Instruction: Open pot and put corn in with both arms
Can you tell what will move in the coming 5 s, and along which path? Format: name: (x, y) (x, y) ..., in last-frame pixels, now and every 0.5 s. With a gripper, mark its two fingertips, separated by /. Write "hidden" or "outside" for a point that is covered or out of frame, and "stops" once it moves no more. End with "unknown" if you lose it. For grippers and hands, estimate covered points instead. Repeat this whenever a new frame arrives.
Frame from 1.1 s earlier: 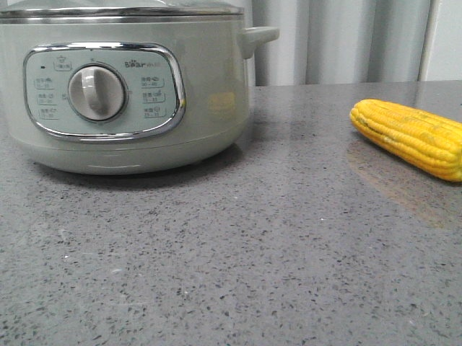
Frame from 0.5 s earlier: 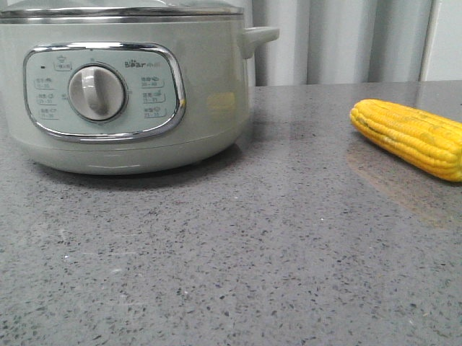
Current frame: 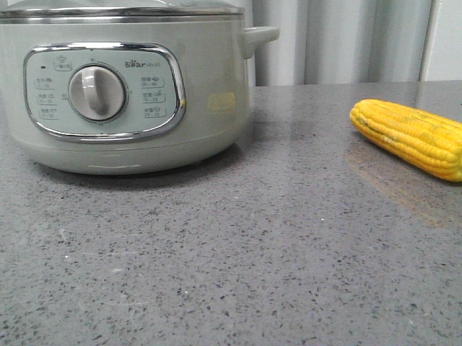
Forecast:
glass pot lid with metal rim: (120, 6) (120, 6) (120, 6) (120, 6) (120, 6) (120, 6) (120, 6) (120, 6) (103, 3) hidden hidden

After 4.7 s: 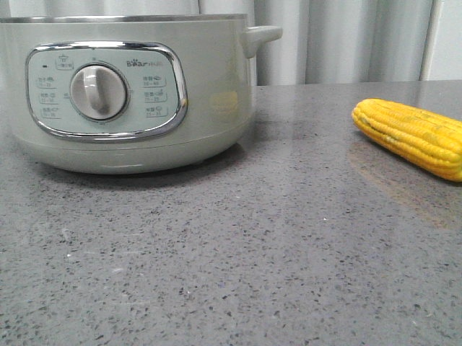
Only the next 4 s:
yellow corn cob: (414, 138) (414, 138) (414, 138) (414, 138) (414, 138) (395, 106) (262, 8) (163, 10) hidden
right gripper: outside outside outside outside (415, 65)/(458, 61) (393, 152)/(446, 133) outside (133, 23)/(186, 16) outside

